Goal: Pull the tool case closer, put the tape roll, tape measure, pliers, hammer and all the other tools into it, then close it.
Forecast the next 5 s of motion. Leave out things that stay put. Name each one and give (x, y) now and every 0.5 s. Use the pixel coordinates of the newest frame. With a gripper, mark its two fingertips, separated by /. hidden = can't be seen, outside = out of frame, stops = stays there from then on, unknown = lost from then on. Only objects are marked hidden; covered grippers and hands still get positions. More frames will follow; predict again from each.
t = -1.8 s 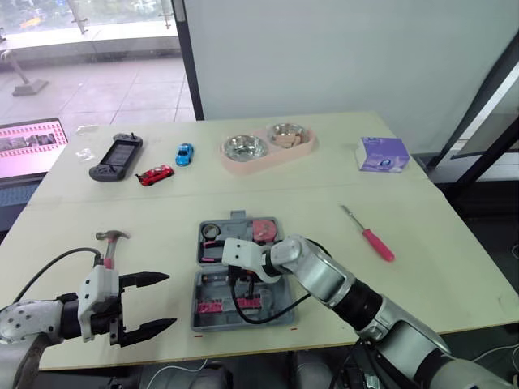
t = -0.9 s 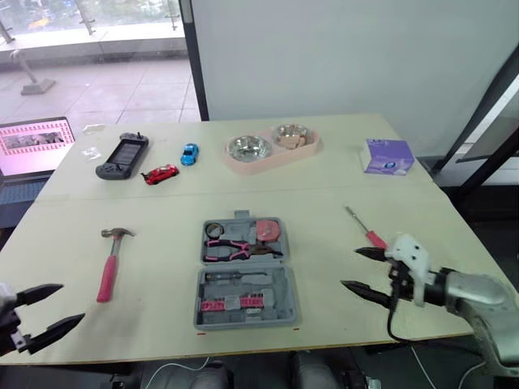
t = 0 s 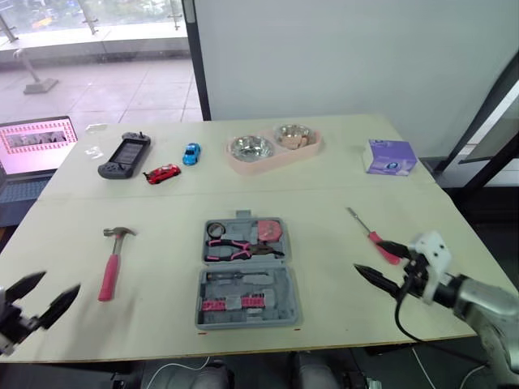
pink-handled hammer: (114, 260) (114, 261) (115, 262) (110, 265) (108, 273) (104, 281) (113, 278) (141, 275) (169, 273) (198, 276) (218, 281)
left gripper: (46, 271)/(81, 284) (82, 260)/(99, 275) (118, 248)/(117, 265) (120, 249)/(115, 260) (120, 255)/(115, 265) (121, 261)/(116, 268) (133, 258)/(130, 264) (164, 258)/(162, 264) (196, 258)/(195, 264) (229, 269)/(229, 275) (248, 278)/(248, 285)
right gripper: (375, 242)/(354, 264) (338, 231)/(320, 257) (301, 219)/(287, 249) (285, 226)/(277, 260) (282, 227)/(277, 263) (281, 227)/(276, 264) (283, 226)/(276, 262) (290, 225)/(283, 261) (297, 223)/(290, 260) (305, 225)/(297, 261) (309, 228)/(300, 263)

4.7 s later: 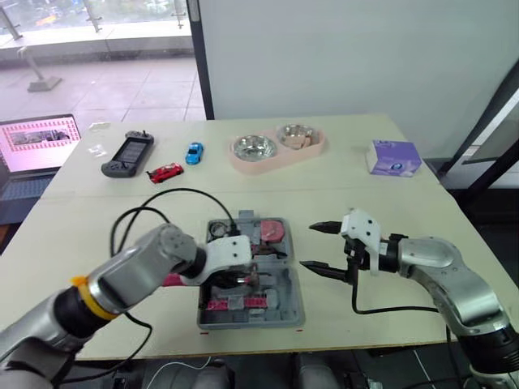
pink-handled hammer: (209, 279) (224, 282) (238, 286) (250, 288) (250, 288) (250, 288) (250, 288) (250, 289) stops
left gripper: (243, 276)/(242, 283) (251, 280)/(251, 286) (260, 283)/(259, 290) (264, 285)/(263, 292) (251, 281)/(251, 287) (248, 284)/(247, 288) (253, 290)/(253, 294) (254, 289)/(253, 293) (255, 287)/(254, 291) (253, 287)/(253, 291) (222, 278)/(222, 283)
right gripper: (308, 227)/(299, 262) (310, 229)/(300, 263) (311, 230)/(300, 265) (312, 231)/(301, 265) (311, 229)/(299, 262) (309, 226)/(297, 260) (309, 226)/(297, 260) (309, 228)/(298, 262) (310, 231)/(298, 265) (310, 231)/(299, 265) (326, 228)/(313, 262)

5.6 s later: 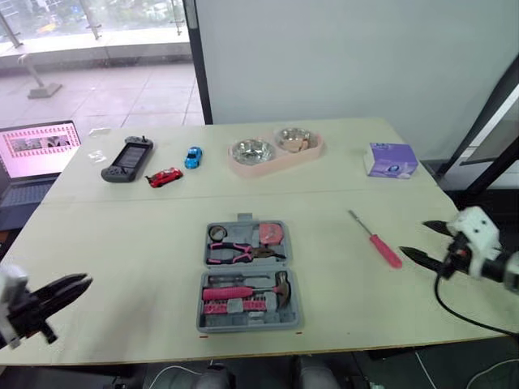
pink-handled screwdriver: (376, 241) (376, 241) (376, 240) (380, 239) (377, 239) (358, 245) (334, 273) (333, 301) (331, 299) (332, 299) (335, 294)
left gripper: (88, 275)/(92, 280) (59, 282)/(85, 308) (78, 284)/(101, 308) (126, 269)/(144, 298) (149, 264)/(166, 296) (153, 264)/(170, 296) (154, 260)/(169, 292) (154, 260)/(166, 294) (155, 267)/(164, 304) (160, 274)/(163, 320) (163, 275)/(163, 324)
right gripper: (422, 223)/(398, 247) (439, 242)/(418, 267) (433, 254)/(414, 279) (396, 237)/(373, 248) (377, 231)/(361, 236) (358, 240)/(349, 243) (335, 270)/(325, 273) (342, 286)/(325, 289) (343, 268)/(327, 271) (321, 277)/(337, 281) (320, 279)/(343, 284)

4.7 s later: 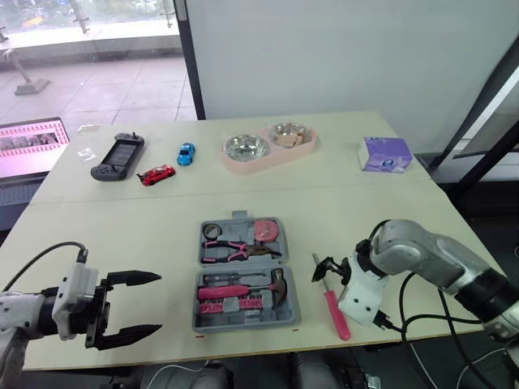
pink-handled screwdriver: (332, 299) (337, 291) (342, 283) (344, 277) (335, 278) (326, 278) (321, 277) (319, 264) (318, 241) (287, 272) (255, 303)
left gripper: (162, 277)/(162, 326) (163, 274)/(164, 322) (164, 271)/(166, 318) (165, 269)/(167, 315) (166, 269)/(168, 316) (167, 270)/(168, 316) (169, 265)/(170, 311) (166, 262)/(168, 307) (160, 261)/(163, 305) (157, 273)/(156, 319) (154, 285)/(149, 334)
right gripper: (313, 280)/(341, 285) (325, 278)/(345, 283) (337, 275)/(349, 281) (346, 273)/(349, 280) (339, 276)/(335, 285) (333, 280)/(320, 289) (327, 278)/(314, 282) (320, 260)/(310, 264) (311, 234)/(306, 242) (280, 266)/(276, 274) (248, 297)/(247, 305)

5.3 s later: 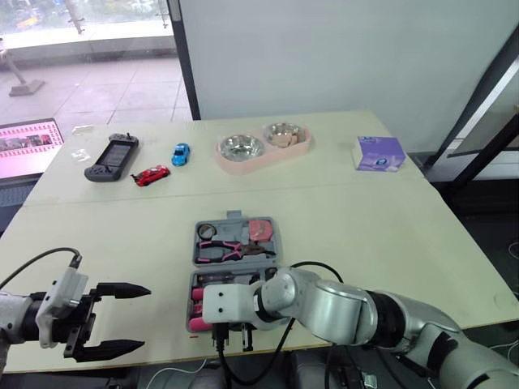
left gripper: (152, 293)/(145, 343) (150, 297)/(143, 347) (148, 296)/(142, 347) (148, 293)/(143, 344) (150, 289)/(145, 340) (151, 289)/(147, 340) (151, 290)/(147, 340) (151, 278)/(152, 323) (189, 272)/(189, 276) (196, 268)/(196, 271) (205, 265)/(204, 268)
right gripper: (230, 316)/(230, 324) (229, 314)/(229, 323) (229, 309)/(229, 329) (227, 307)/(227, 327) (223, 309)/(223, 316) (226, 311)/(226, 315) (226, 312)/(226, 316) (233, 284)/(233, 288) (301, 260)/(301, 264) (287, 258)/(287, 262) (278, 260)/(278, 264)

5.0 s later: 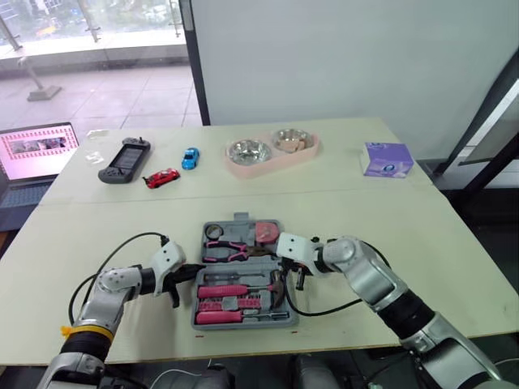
pink-handled hammer: (243, 289) (244, 301) (245, 310) (246, 311) (246, 311) (247, 310) (246, 310) (243, 312) (240, 312) stops
pink-handled screwdriver: (241, 317) (242, 331) (244, 342) (245, 343) (244, 342) (245, 341) (244, 342) (242, 343) (239, 344) stops
grey tool case: (244, 274) (244, 285) (245, 293) (246, 294) (246, 293) (247, 293) (246, 293) (242, 295) (238, 295) (236, 293) (235, 292)
pink and black pliers: (241, 252) (241, 262) (241, 269) (242, 270) (242, 269) (242, 268) (242, 269) (238, 270) (234, 271) stops
pink tape measure: (267, 233) (268, 241) (268, 247) (269, 248) (269, 247) (270, 246) (269, 247) (265, 247) (260, 247) (259, 243) (259, 242)
black tape roll: (214, 232) (214, 241) (212, 248) (213, 248) (213, 247) (214, 246) (213, 247) (209, 249) (204, 250) (200, 247) (198, 245)
left gripper: (205, 265)/(204, 268) (205, 276)/(204, 280) (204, 286)/(204, 289) (205, 286)/(204, 289) (183, 285)/(183, 289) (213, 313)/(213, 317) (225, 318)/(225, 323) (220, 324)/(220, 328) (217, 325)/(217, 329) (216, 324)/(216, 328) (203, 316)/(203, 320)
right gripper: (278, 260)/(278, 264) (281, 272)/(281, 276) (281, 279)/(281, 283) (283, 280)/(283, 284) (303, 280)/(303, 284) (290, 269)/(290, 272) (295, 237)/(280, 254) (270, 244)/(272, 253) (255, 243)/(265, 250) (256, 238)/(264, 246) (256, 236)/(264, 243)

